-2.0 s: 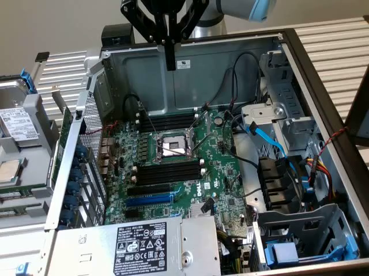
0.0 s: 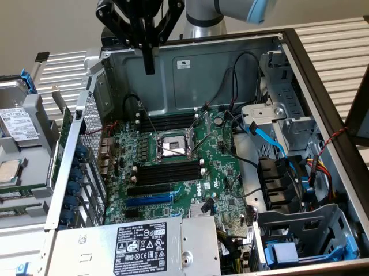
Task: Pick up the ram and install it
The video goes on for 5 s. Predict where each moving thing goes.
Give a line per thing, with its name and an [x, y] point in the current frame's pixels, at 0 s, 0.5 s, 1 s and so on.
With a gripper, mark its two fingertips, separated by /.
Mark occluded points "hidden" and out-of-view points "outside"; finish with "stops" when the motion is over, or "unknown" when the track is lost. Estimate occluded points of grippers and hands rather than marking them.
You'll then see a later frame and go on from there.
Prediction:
black two-finger gripper: [148, 74]/[153, 74] [140, 76]/[145, 76] [133, 78]/[137, 78] [125, 80]/[130, 80] [113, 82]/[117, 81] [99, 84]/[104, 83] [86, 86]/[90, 85] [72, 88]/[76, 87] [56, 91]/[61, 90] [41, 94]/[45, 93] [26, 98]/[30, 96]

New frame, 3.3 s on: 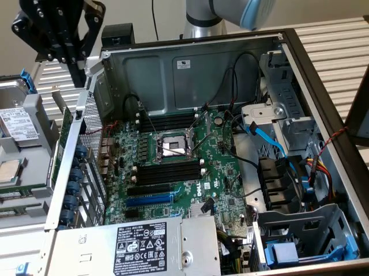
black two-finger gripper: [78, 87]/[82, 86] [62, 90]/[67, 89] [47, 93]/[51, 92] [32, 96]/[36, 95] [16, 99]/[21, 98] [3, 103]/[6, 102] outside outside outside outside outside

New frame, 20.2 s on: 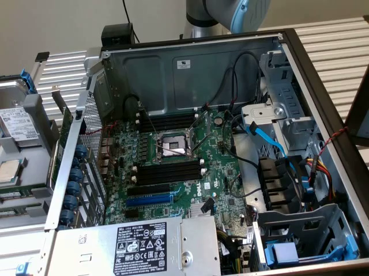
black two-finger gripper: outside outside outside outside outside [0, 191]/[4, 170] [1, 197]/[6, 176] [4, 202]/[9, 181] [7, 206]/[12, 185] [10, 210]/[14, 189] [12, 213]/[16, 192]

